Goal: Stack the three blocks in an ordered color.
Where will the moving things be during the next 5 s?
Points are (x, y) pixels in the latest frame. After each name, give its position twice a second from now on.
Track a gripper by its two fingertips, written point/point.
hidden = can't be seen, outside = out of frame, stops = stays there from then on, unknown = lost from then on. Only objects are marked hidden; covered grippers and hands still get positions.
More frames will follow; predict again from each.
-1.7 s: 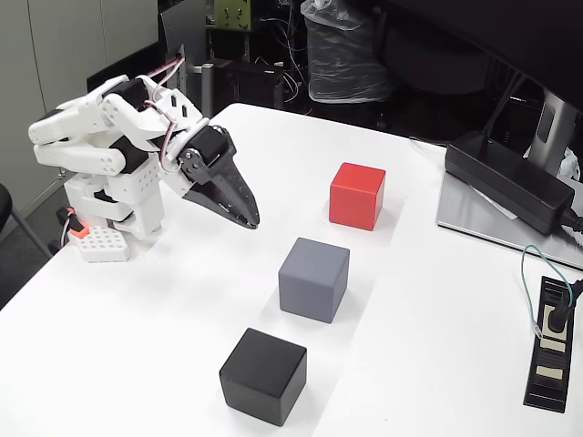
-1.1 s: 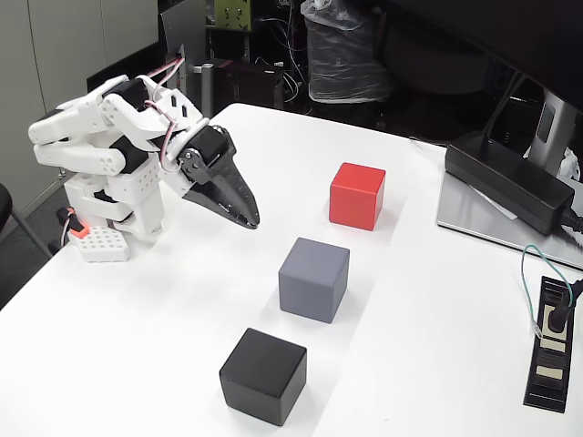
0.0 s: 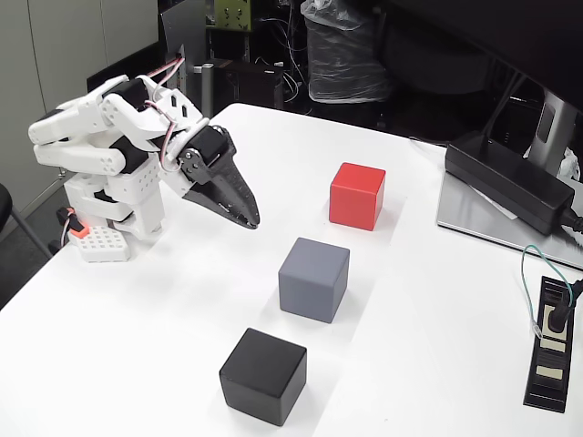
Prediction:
gray cube: (314, 279) (314, 279) (314, 279) (314, 279) (314, 279) (314, 279) (314, 279) (314, 279) (315, 279) (317, 264) (325, 229)
gripper: (258, 227)/(259, 227) (263, 215)/(286, 192) (251, 148)/(280, 103) (269, 173)/(320, 154) (274, 210)/(329, 210) (284, 243)/(340, 244) (281, 248)/(357, 252) (280, 283)/(350, 295) (287, 285)/(339, 293) (294, 281)/(347, 288) (294, 232)/(351, 234)

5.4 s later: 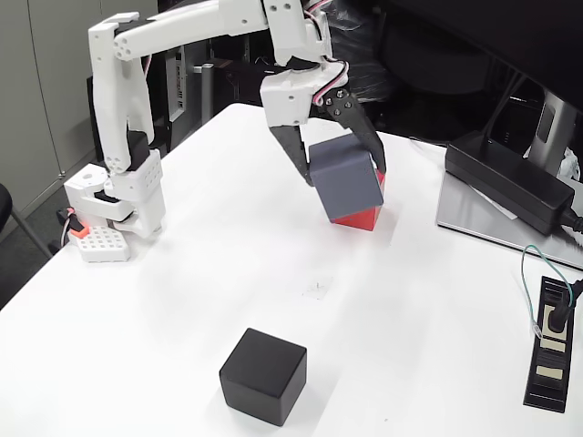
gray cube: (346, 177) (345, 150) (345, 149) (352, 152) stops
black cube: (263, 376) (263, 376) (263, 376) (263, 376) (263, 376) (263, 376) (263, 376) (263, 376) (258, 375) (256, 366) (274, 334)
gripper: (320, 184)/(374, 173) (323, 152)/(369, 139) (326, 164)/(371, 155) (330, 164)/(374, 154) (330, 162)/(392, 150) (328, 185)/(400, 180) (279, 244)/(372, 244) (210, 325)/(305, 339) (217, 368)/(302, 392) (226, 385)/(285, 403) (241, 336)/(298, 348)

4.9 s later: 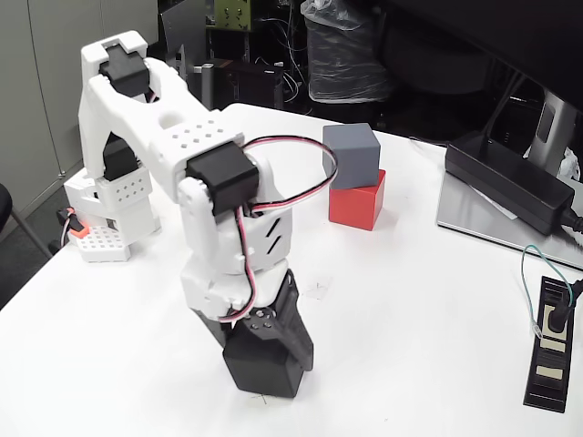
black cube: (268, 352) (298, 260) (326, 144) (330, 106) (338, 93) (349, 113) (350, 115) (348, 111) (351, 114) stops
gripper: (237, 353)/(295, 366) (270, 257)/(328, 257) (296, 151)/(351, 125) (306, 81)/(346, 50) (318, 97)/(361, 75) (326, 125)/(373, 110) (325, 124)/(373, 108) (323, 116)/(368, 100) (322, 116)/(371, 98) (322, 114)/(379, 93) (315, 78)/(373, 43)

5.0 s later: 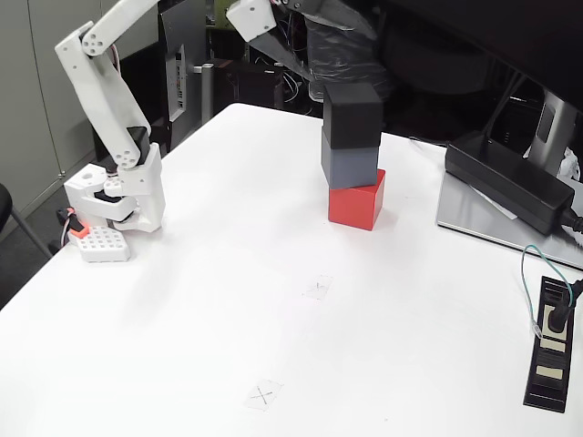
gripper: (315, 78)/(373, 43) (260, 46)/(262, 45) (222, 68)/(224, 64) (257, 153)/(258, 149) (280, 218)/(280, 218) stops

